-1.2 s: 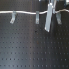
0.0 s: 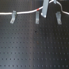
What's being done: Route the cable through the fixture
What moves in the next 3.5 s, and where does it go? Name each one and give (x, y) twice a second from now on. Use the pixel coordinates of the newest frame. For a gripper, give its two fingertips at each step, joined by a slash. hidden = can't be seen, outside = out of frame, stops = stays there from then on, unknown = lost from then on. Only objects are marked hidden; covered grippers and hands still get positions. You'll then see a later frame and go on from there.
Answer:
white cable: (38, 10) (37, 10) (37, 10) (38, 9) (38, 10) (37, 11) (37, 12) (36, 12)
robot gripper: (55, 4)/(56, 3) (54, 5)/(55, 4) (54, 6)/(55, 5) (55, 6)/(56, 5) (55, 7)/(56, 6) (55, 9)/(56, 8) (54, 11)/(55, 10) (53, 13)/(54, 12)

